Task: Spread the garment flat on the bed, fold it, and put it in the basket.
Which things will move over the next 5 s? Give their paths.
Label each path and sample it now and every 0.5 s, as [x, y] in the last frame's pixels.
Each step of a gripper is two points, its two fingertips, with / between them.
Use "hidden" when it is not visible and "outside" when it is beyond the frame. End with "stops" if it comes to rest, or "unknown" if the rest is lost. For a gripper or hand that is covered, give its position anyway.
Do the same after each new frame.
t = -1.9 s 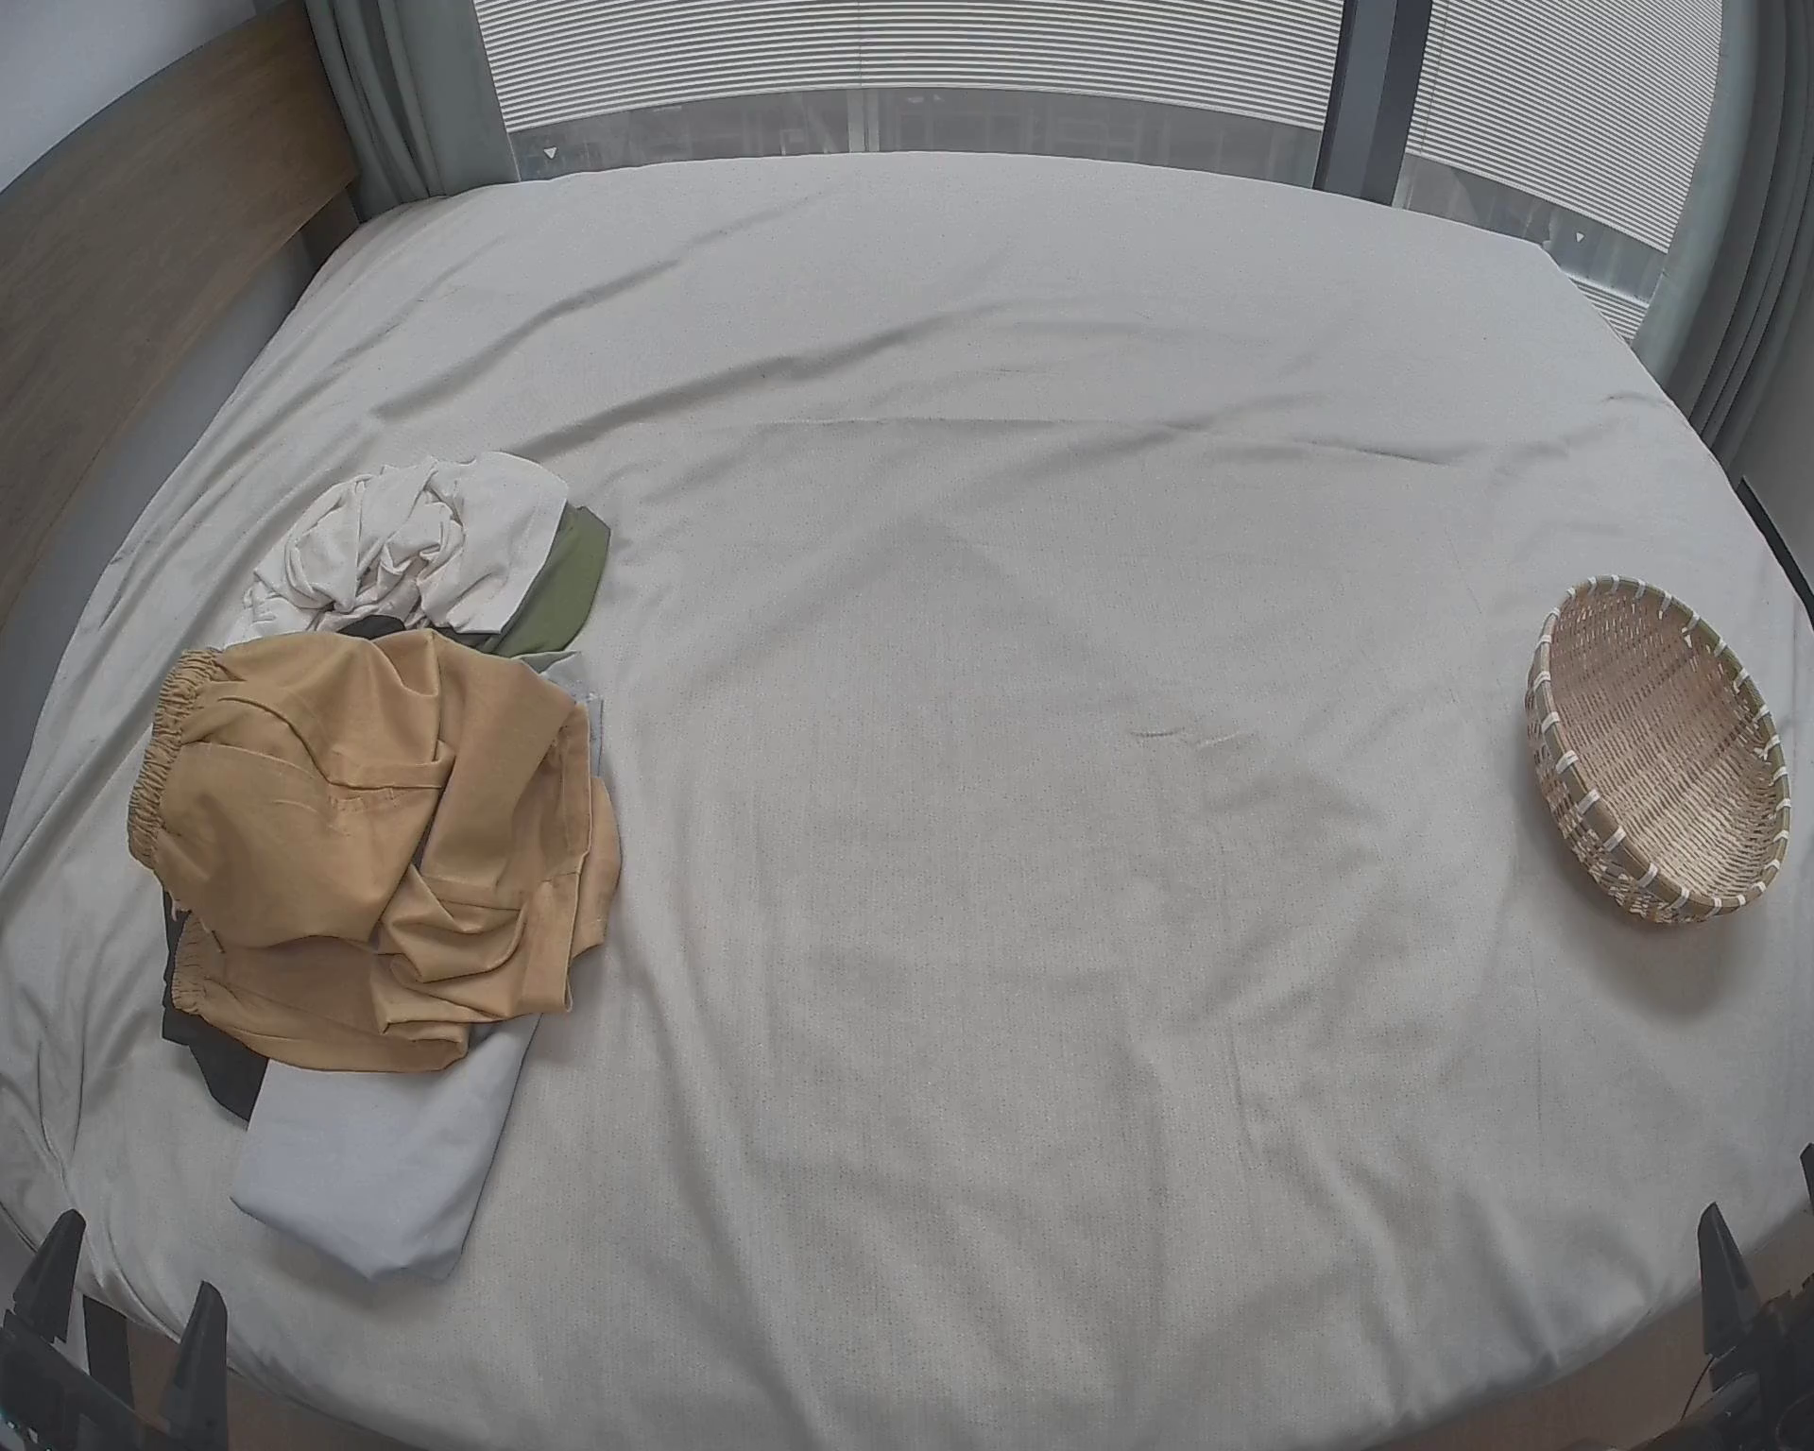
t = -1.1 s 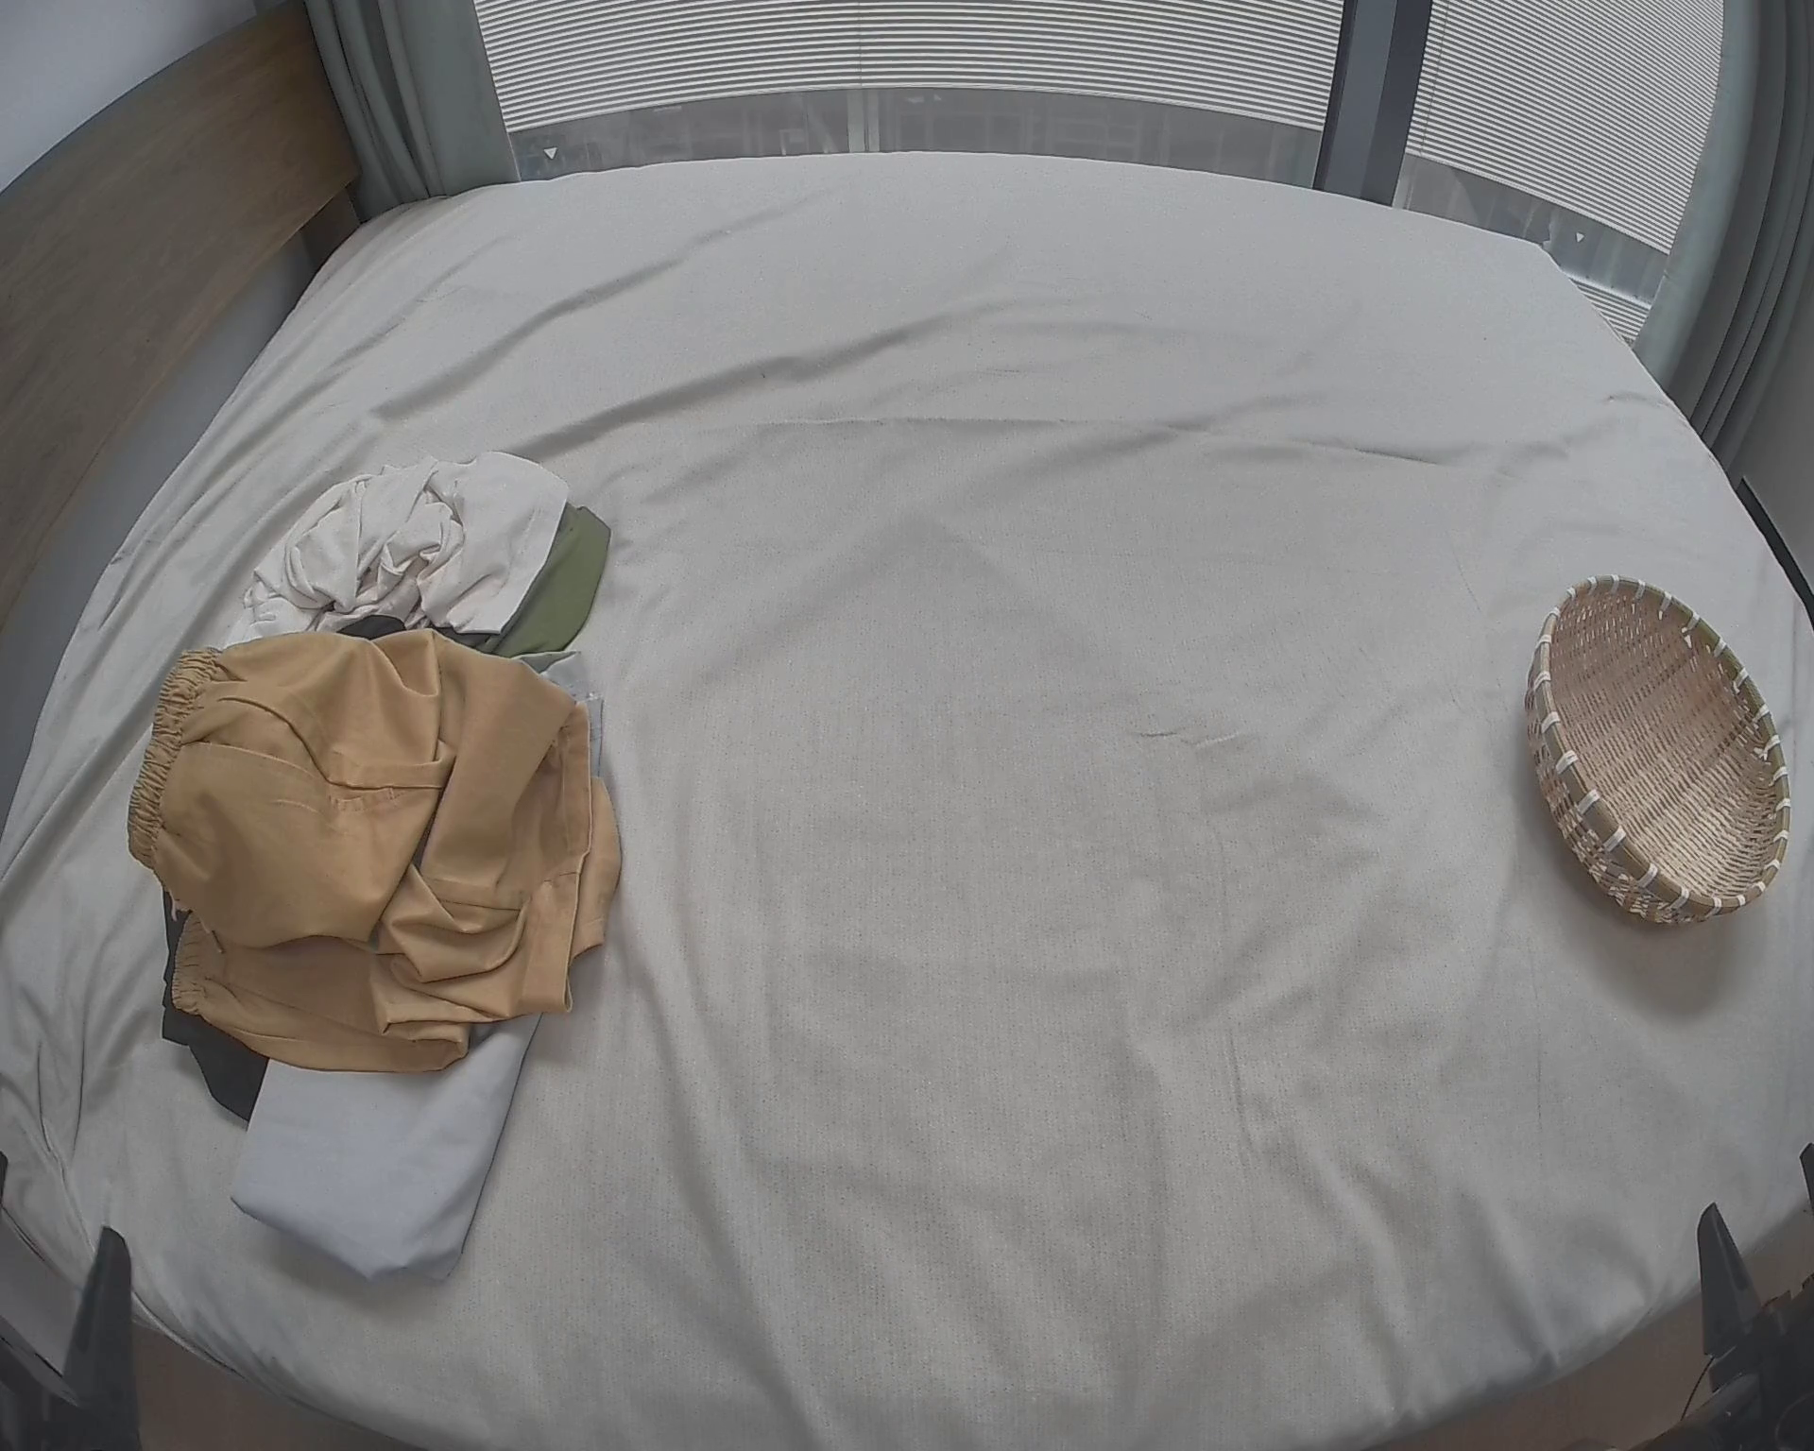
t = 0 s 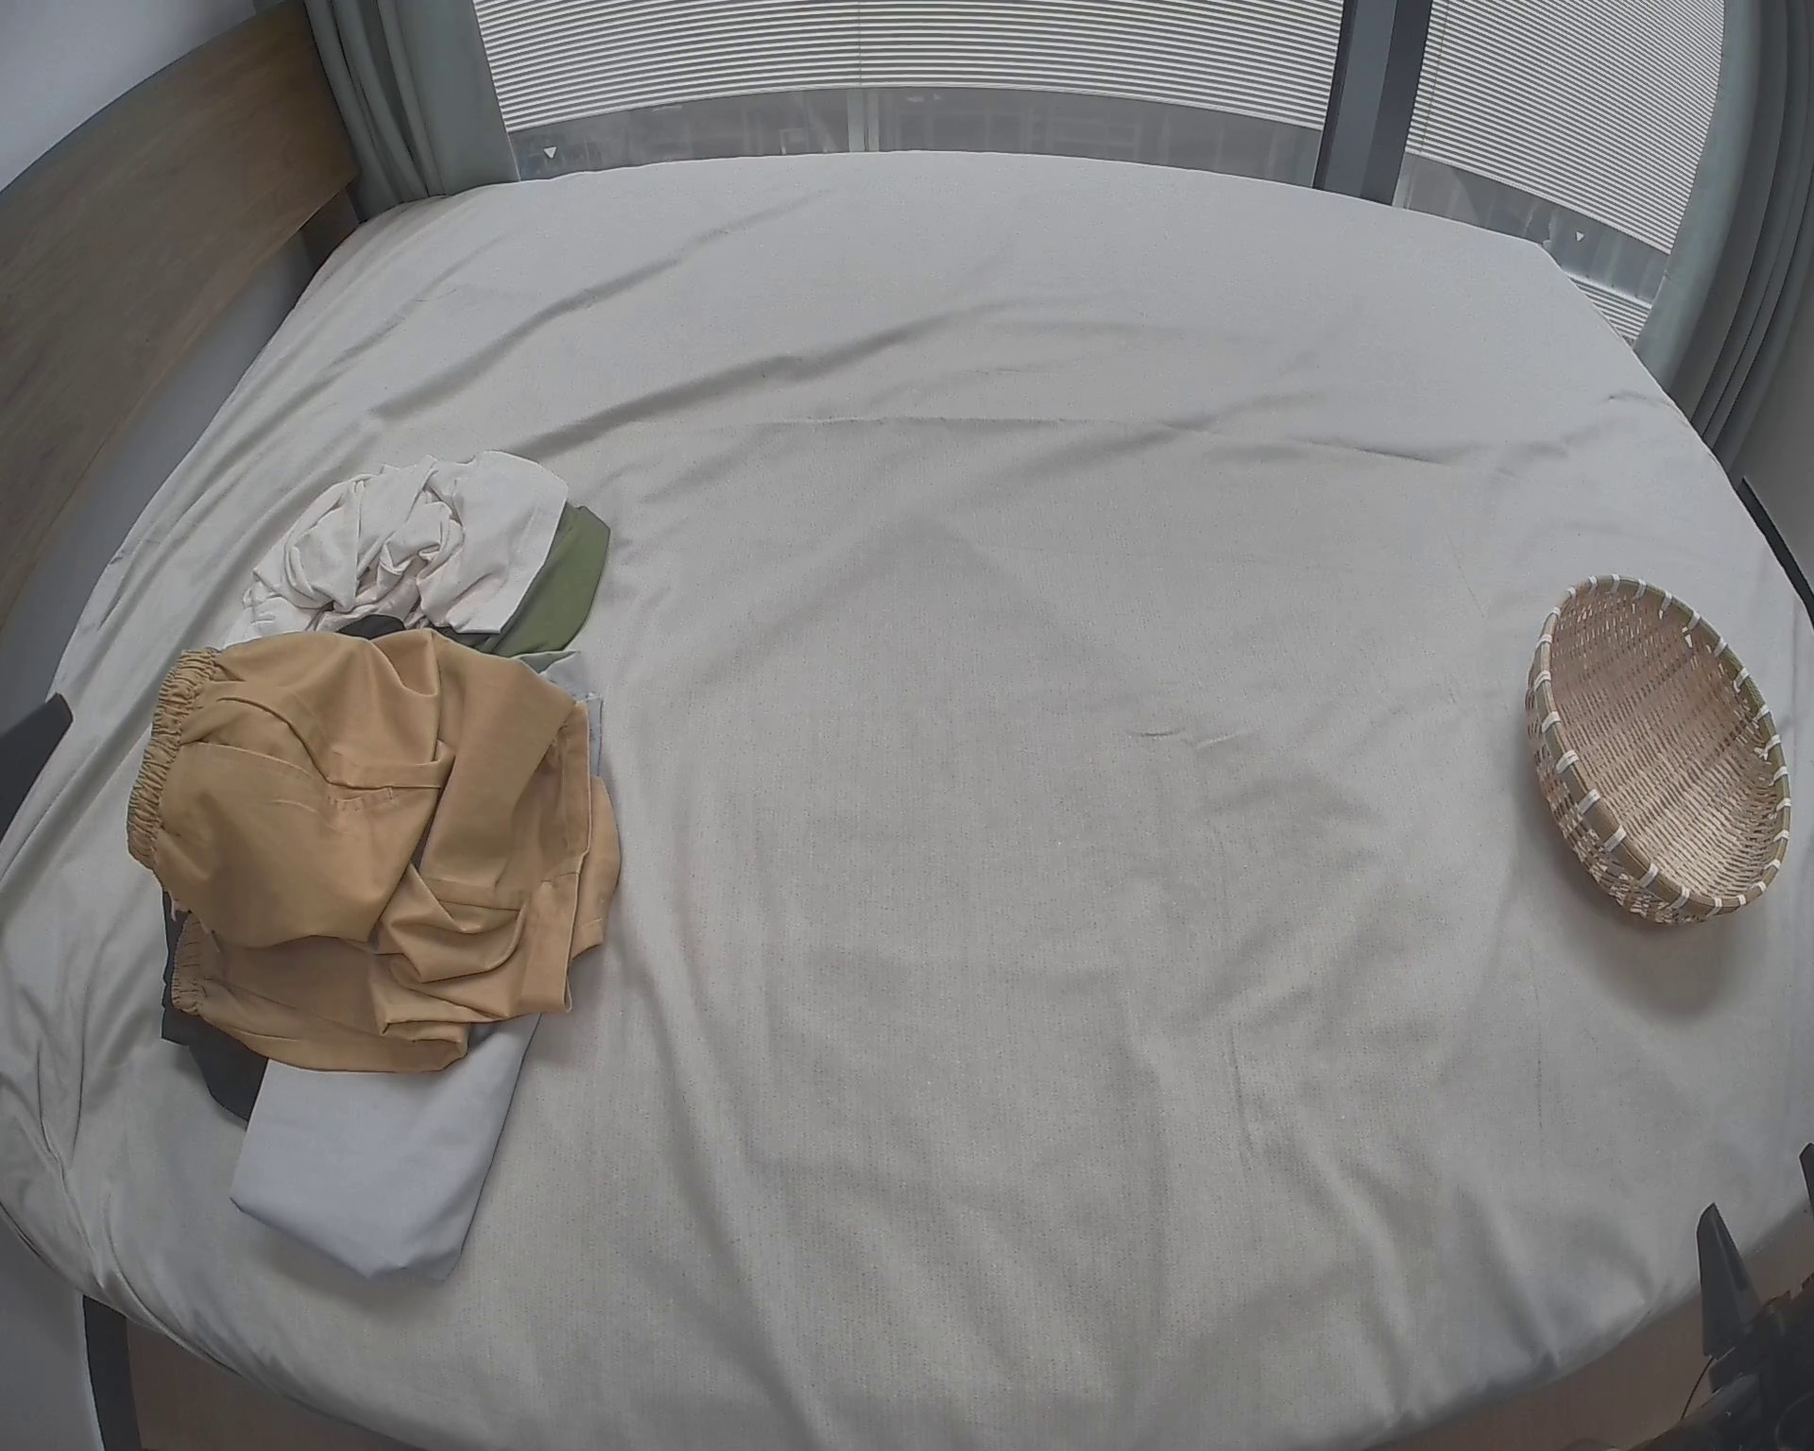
robot's left gripper: outside/[63, 705] [29, 777]/[61, 728] [74, 791]/[92, 760] [113, 773]/[121, 754] [167, 757]/[159, 739] [182, 701]/[167, 687] [247, 684]/[235, 684] [243, 694]/[233, 693] [240, 705]/[240, 705] [249, 728]/[240, 731] [253, 738]/[250, 739]

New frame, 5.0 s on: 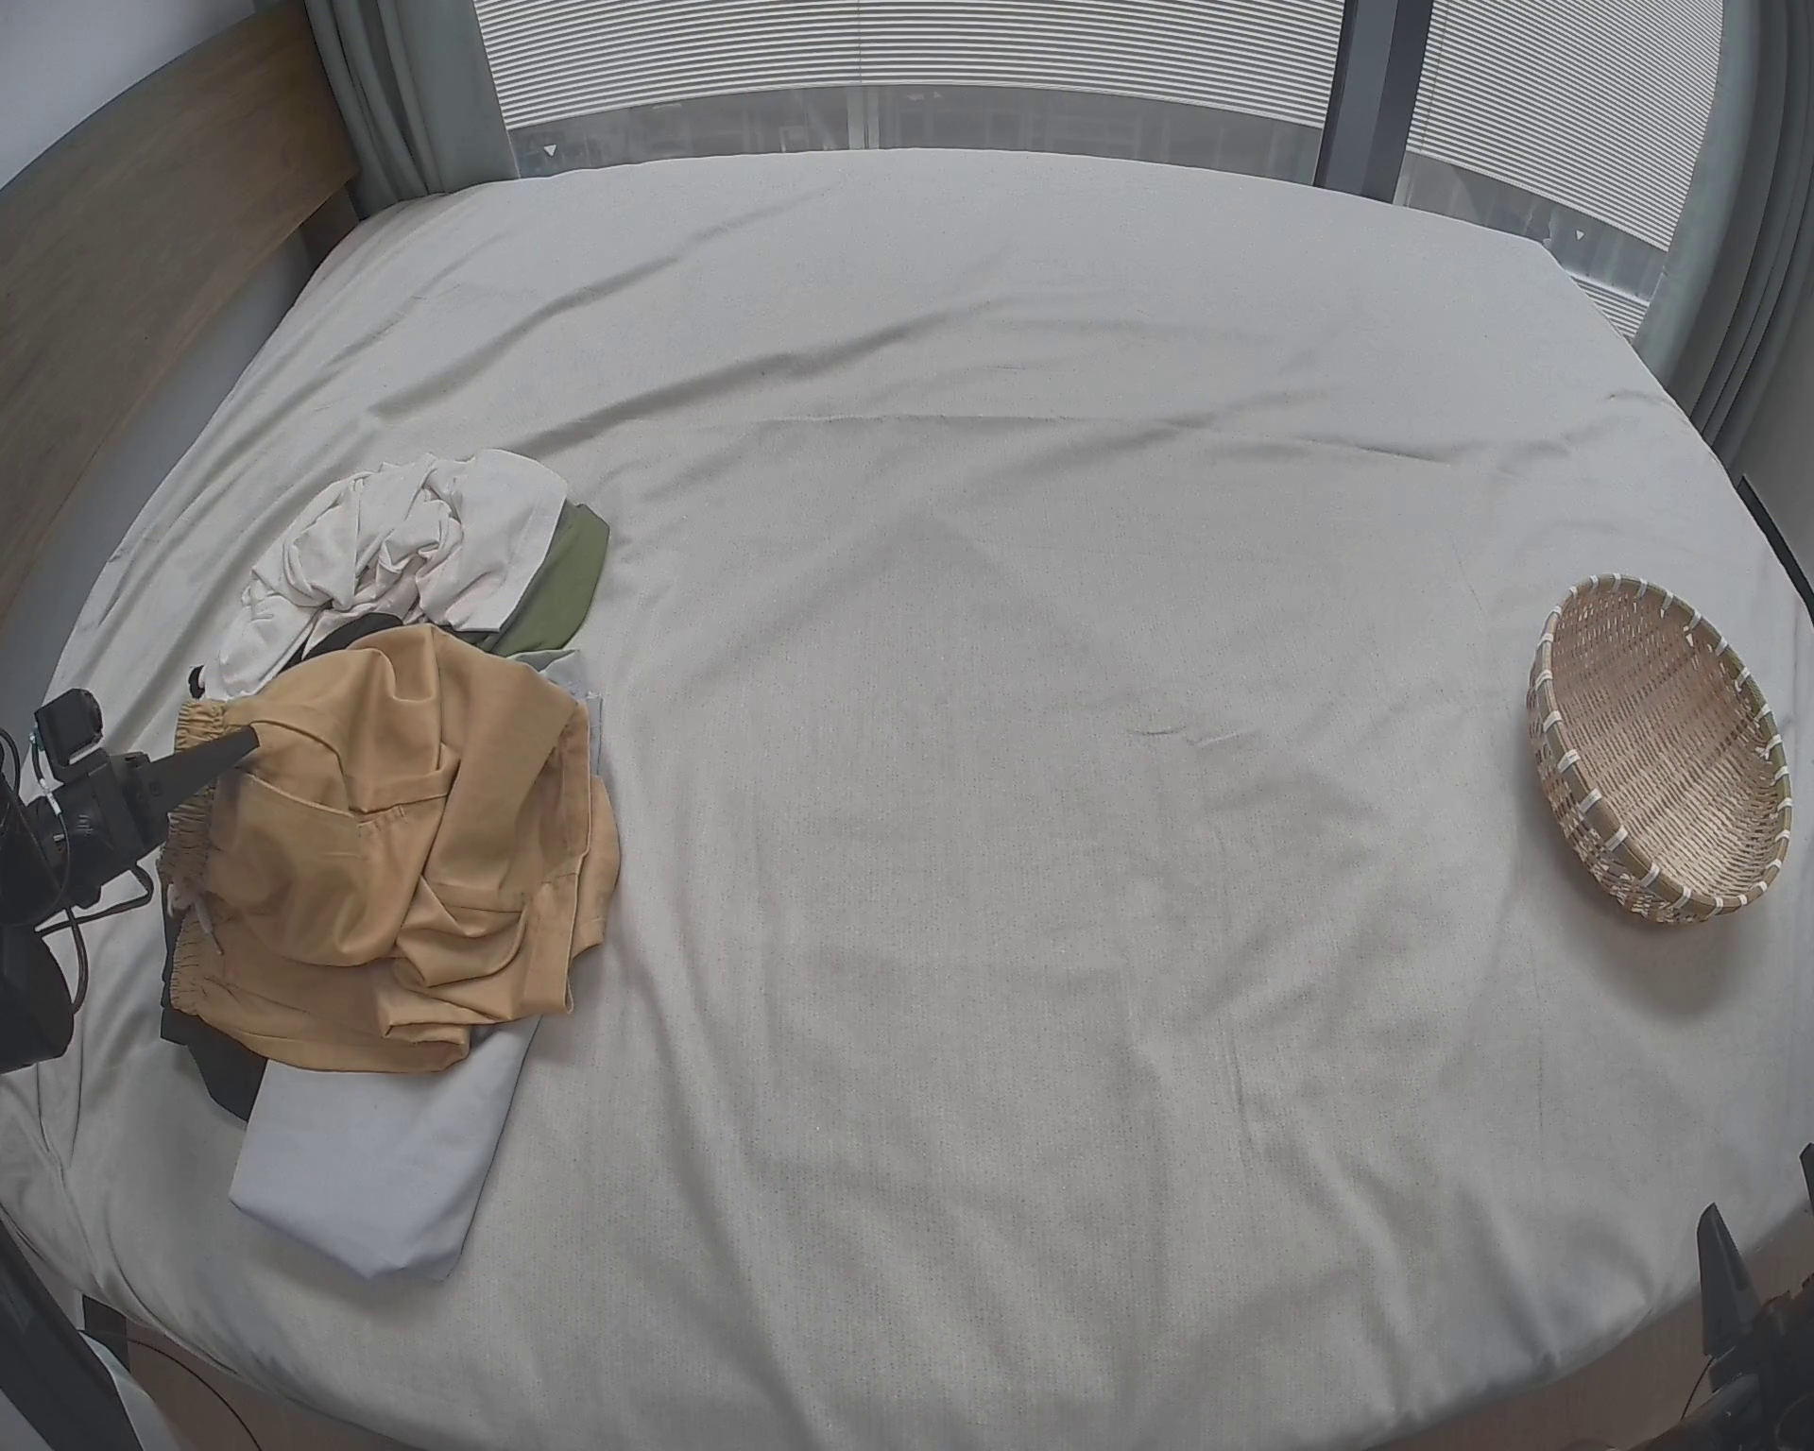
tan drawstring shorts: [388, 853] [387, 844] [385, 816] [414, 796] [456, 807] [511, 805] [597, 795] [699, 800] [801, 804] [831, 797] [843, 786]
robot's left gripper: [253, 738]/[250, 739] [246, 692]/[245, 690] [352, 517]/[349, 513] [379, 508]/[376, 505] [533, 569]/[533, 566] [662, 545]/[664, 541] [651, 389]/[651, 380] [640, 108]/[636, 88] [750, 446]/[753, 440] [766, 451]/[770, 445] [799, 316]/[803, 306]

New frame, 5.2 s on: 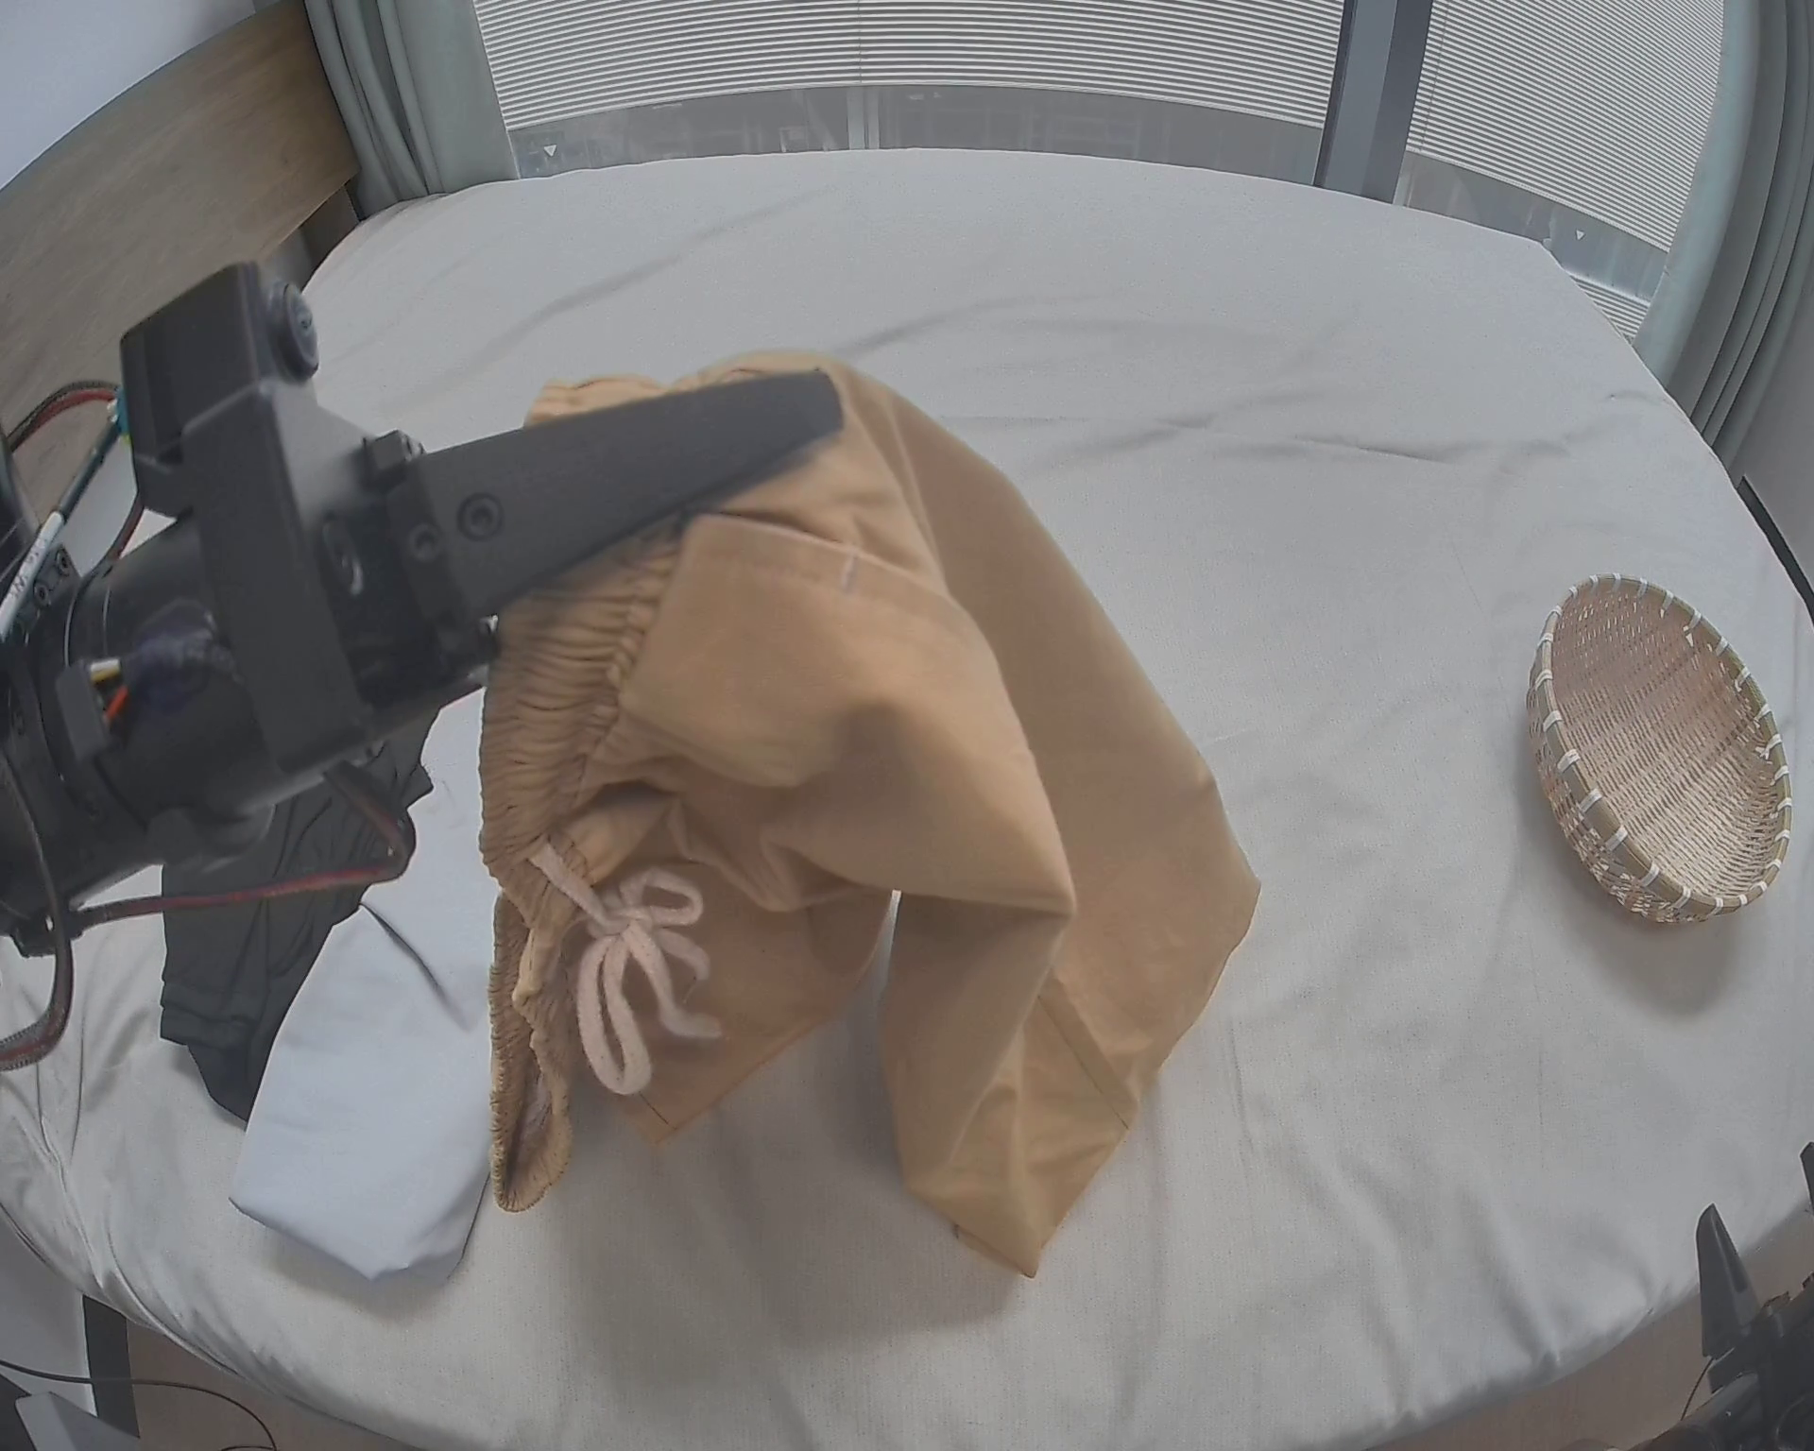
tan drawstring shorts: [848, 782] [842, 729] [847, 695] [861, 689] [859, 680] [859, 677] [857, 676] [851, 682] [844, 689] [830, 749] [831, 838]
robot's left gripper: [823, 382]/[828, 374] [820, 226]/[825, 215] [860, 181]/[867, 170] [880, 173]/[888, 162] [868, 142]/[875, 130] [861, 134]/[868, 123] [865, 145]/[872, 134] [860, 153]/[867, 142] [817, 173]/[823, 162] [694, 313]/[699, 305] [578, 596]/[581, 592]
robot's right gripper: [1719, 1200]/[1812, 1142] [1718, 1200]/[1812, 1141] [1732, 1174]/outside [1657, 1068]/[1664, 1025] [1339, 999]/[1371, 1024] [1095, 1022]/[1160, 1065] [1044, 1060]/[1118, 1103] [1019, 1034]/[1097, 1082] [1070, 1039]/[1074, 1042] [1164, 1013]/[1167, 1015] [1321, 925]/[1321, 928]

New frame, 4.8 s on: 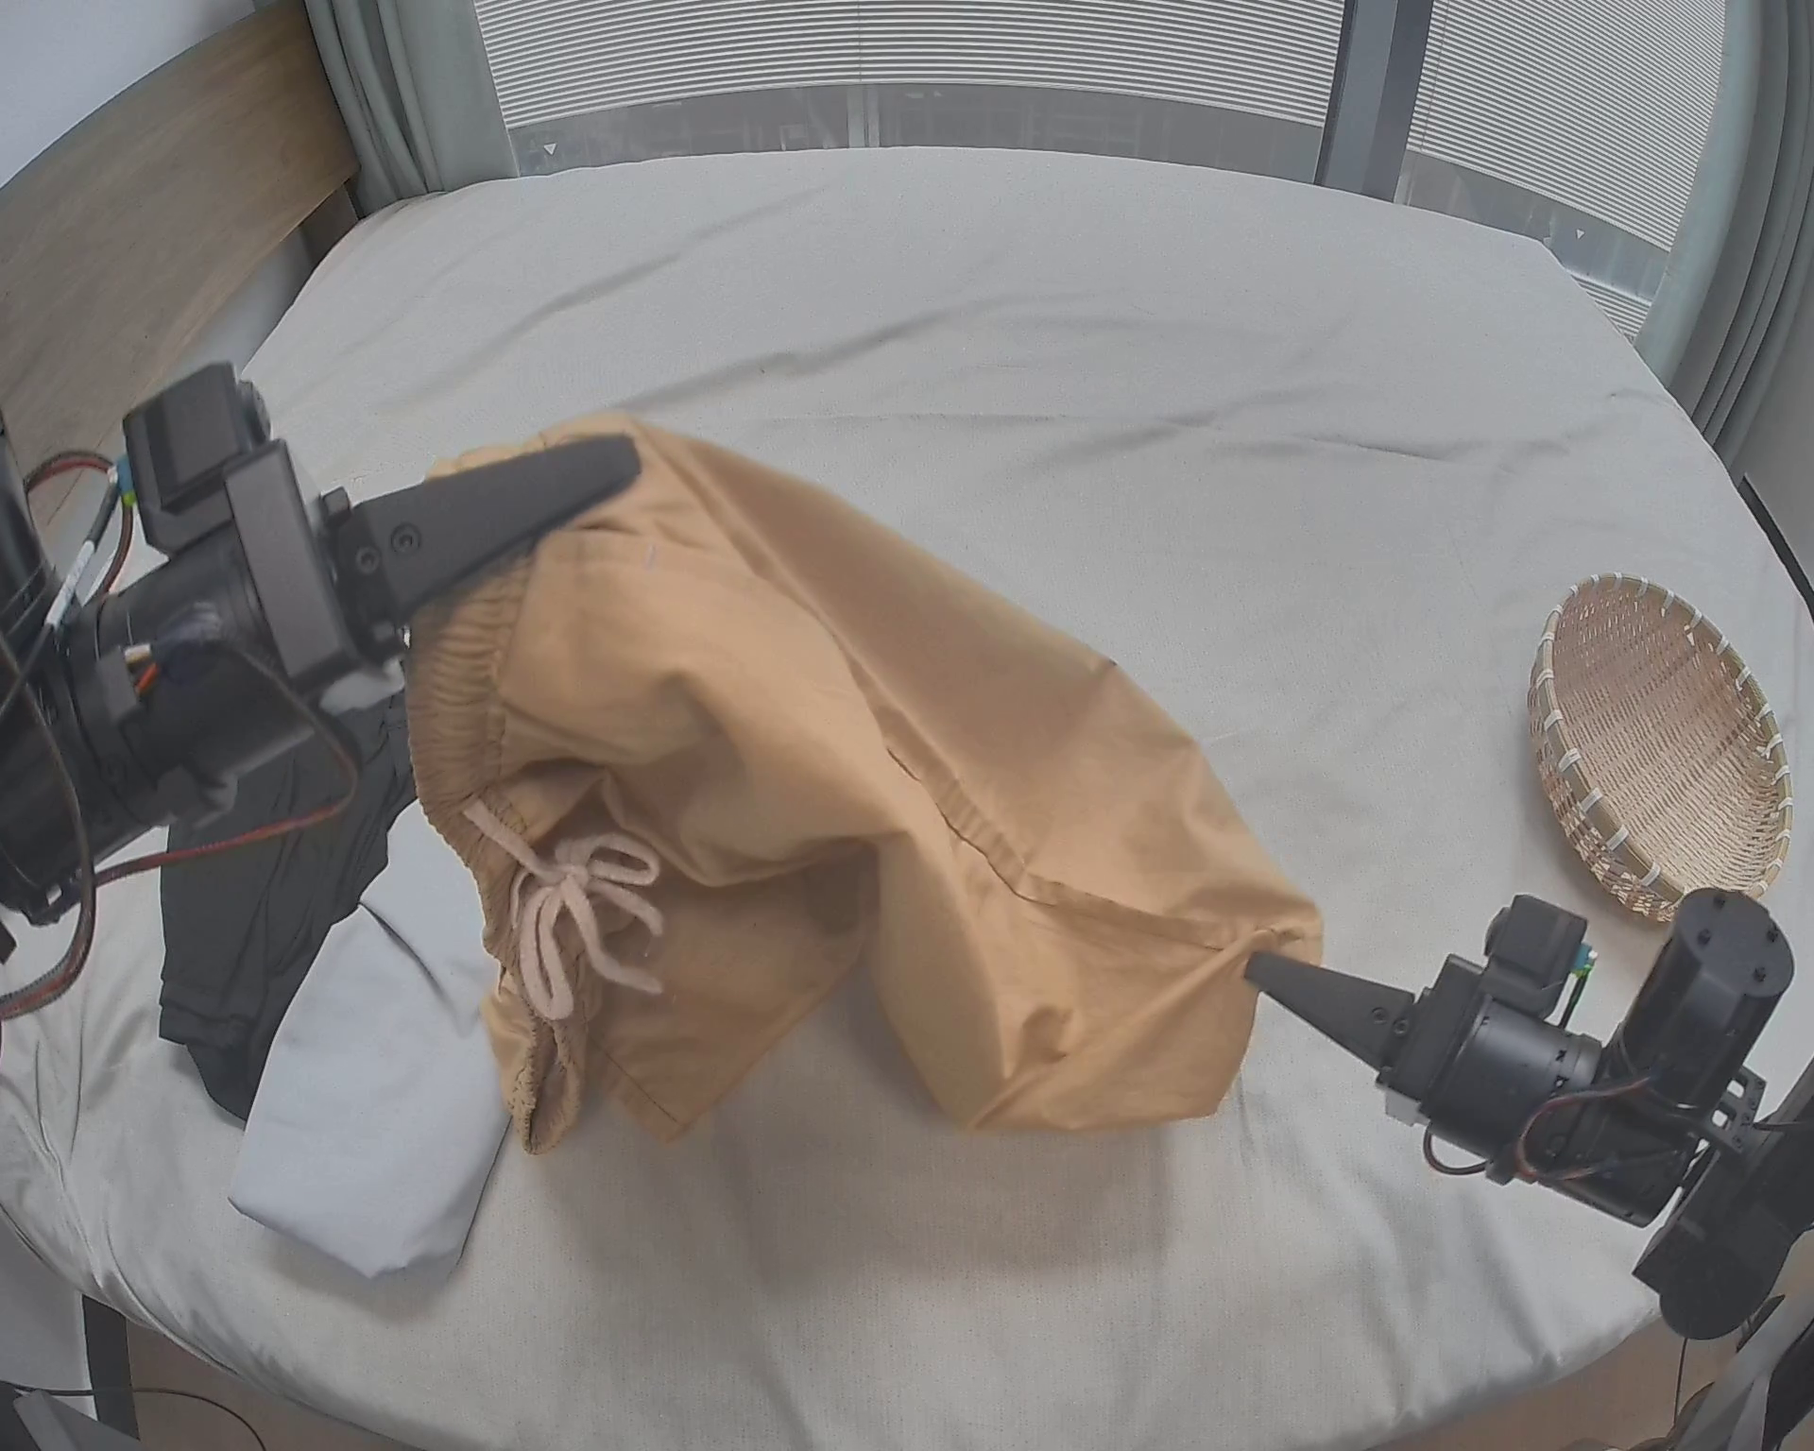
tan drawstring shorts: [816, 811] [853, 879] [853, 909] [841, 910] [826, 903] [817, 899] [819, 901] [810, 894] stops
robot's left gripper: [607, 482]/[611, 477] [558, 667]/[560, 662] [580, 749]/[582, 747] [580, 743]/[582, 741] [533, 666]/[535, 662] [523, 669]/[526, 665] [541, 678]/[544, 674] [547, 652]/[549, 648] [546, 645]/[548, 641] [535, 615]/[536, 610] [539, 651]/[541, 647]
robot's right gripper: [1278, 943]/[1279, 946] [1286, 944]/[1287, 947] [1253, 938]/[1256, 946] [1213, 887]/[1243, 947] [1214, 885]/[1250, 940] [1258, 873]/[1277, 928] [1229, 873]/[1253, 927] [1157, 906]/[1195, 951] [1132, 914]/[1179, 951] [1124, 912]/[1168, 943] [1160, 937]/[1162, 939]

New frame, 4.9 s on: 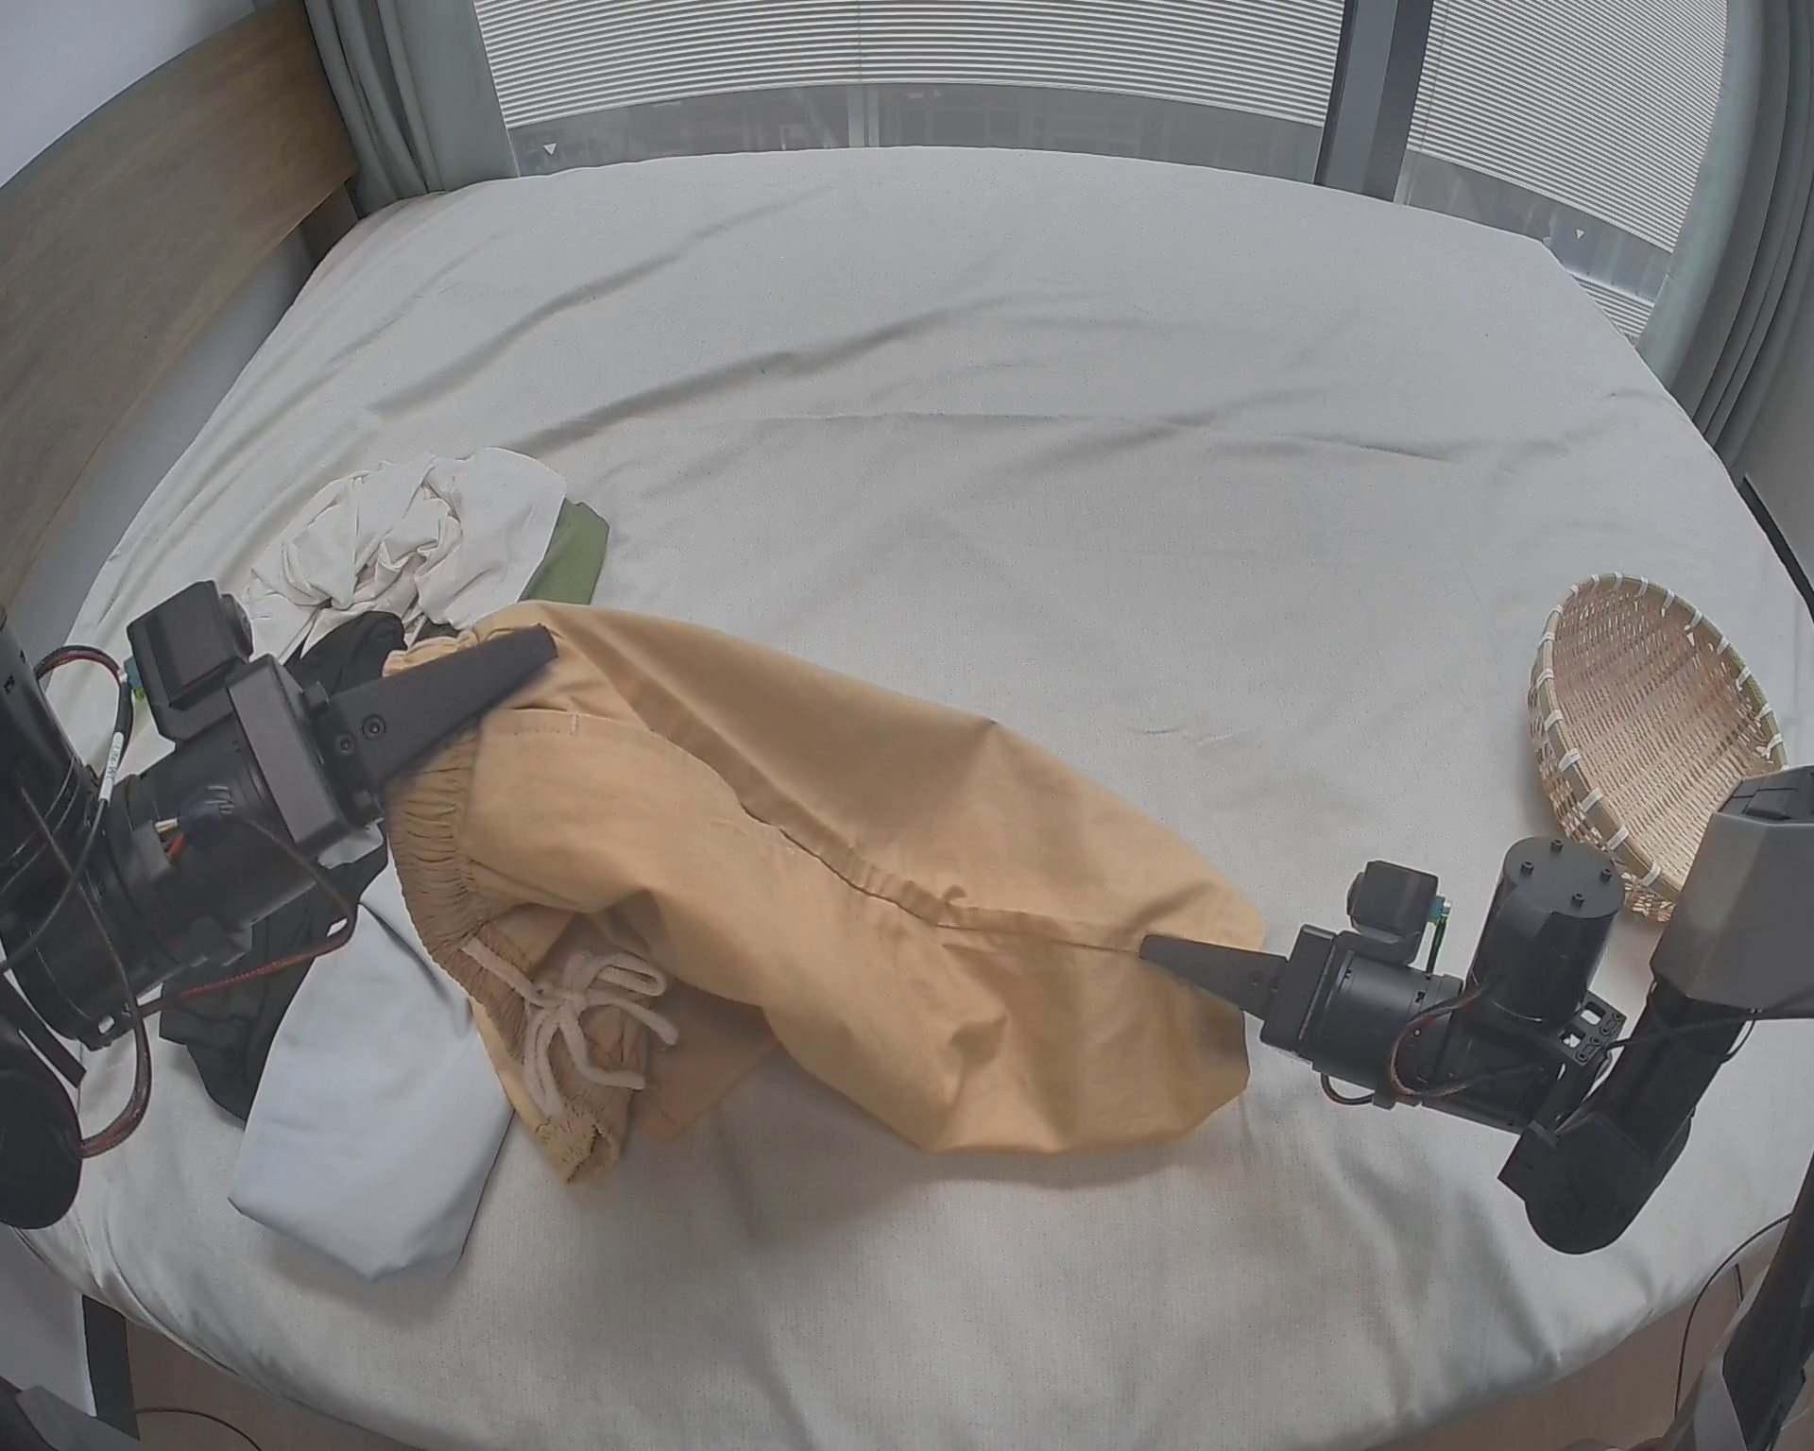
tan drawstring shorts: [799, 890] [833, 896] [911, 900] [972, 842] [1029, 767] [1052, 749] [1025, 815] [998, 833] [984, 804] [983, 754] [967, 706]
robot's left gripper: [540, 645]/[541, 640] [553, 703]/[554, 700] [599, 769]/[601, 770] [608, 647]/[611, 645] [611, 532]/[613, 526] [564, 520]/[565, 514] [519, 687]/[521, 683] [422, 577]/[420, 572] [486, 566]/[486, 560] [563, 450]/[565, 443] [596, 369]/[599, 362]
robot's right gripper: [1153, 936]/[1156, 937] [1243, 930]/[1245, 932] [1399, 843]/[1398, 845] [1474, 691]/[1473, 695] [1607, 483]/[1604, 489] [1766, 249]/[1762, 257] [1679, 594]/[1676, 599] [1632, 730]/[1630, 733] [1610, 639]/[1608, 642] [1500, 530]/[1499, 534] [1456, 442]/[1457, 447]

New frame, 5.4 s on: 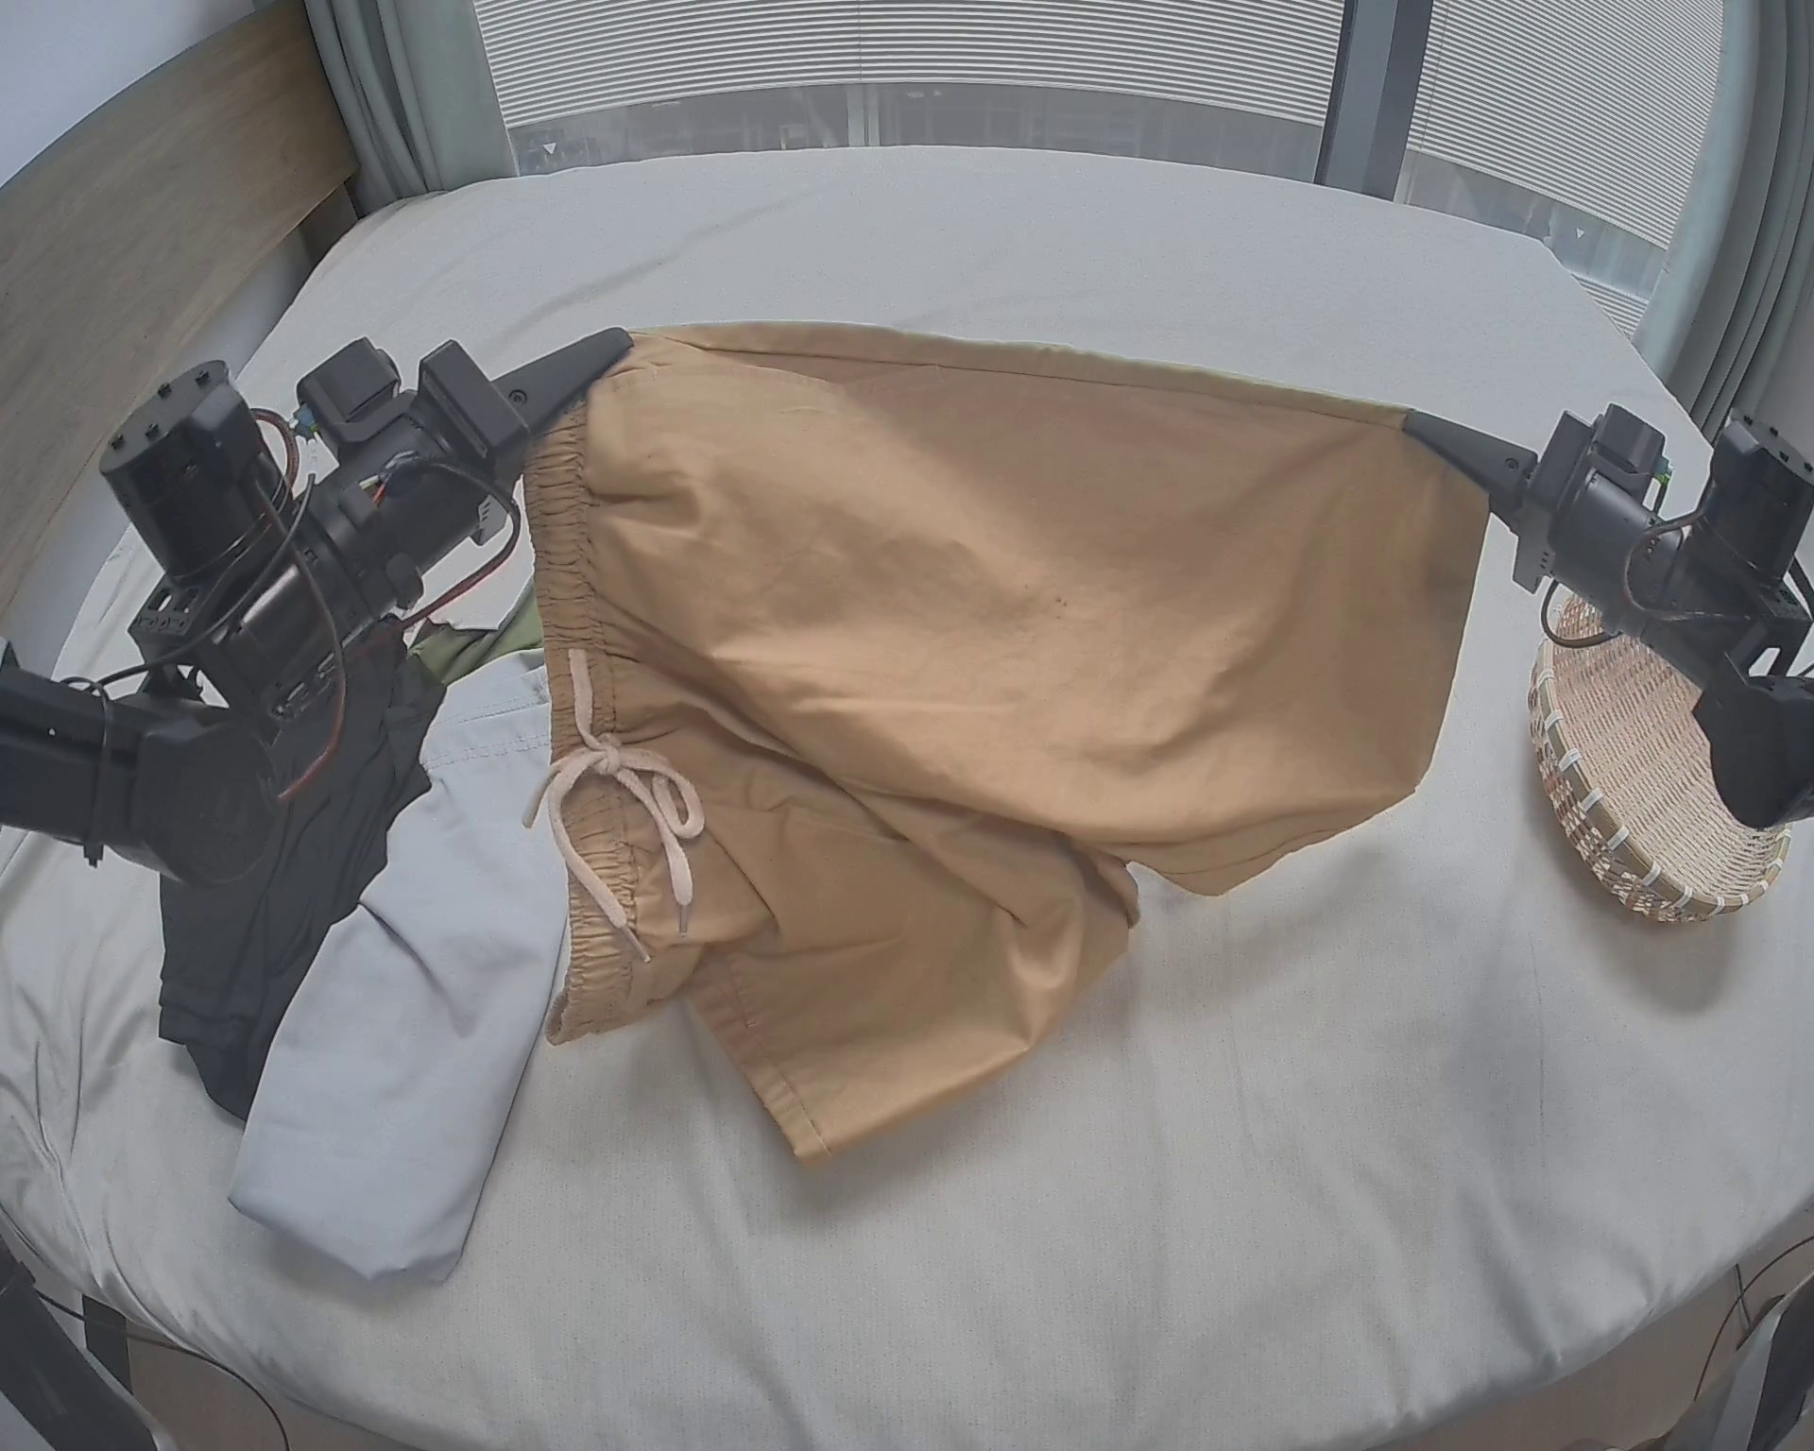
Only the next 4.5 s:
tan drawstring shorts: [958, 674] [941, 655] [896, 728] stops
robot's left gripper: [617, 339]/[619, 333] [624, 384]/[667, 308] [573, 490]/[637, 395] [505, 614]/[572, 526] [480, 789]/[546, 736] [479, 830]/[548, 785] [488, 836]/[558, 793] [487, 845]/[556, 803] [485, 852]/[553, 814] [493, 857]/[562, 819]
robot's right gripper: [1408, 408]/[1409, 412] [1366, 381]/[1377, 414] [1338, 505]/[1371, 576] [1278, 638]/[1313, 695] [1134, 797]/[1190, 822] [1067, 847]/[1131, 864] [1060, 869]/[1126, 886] [1078, 899]/[1080, 899] [1097, 894]/[1127, 898] [1034, 856]/[1111, 868]

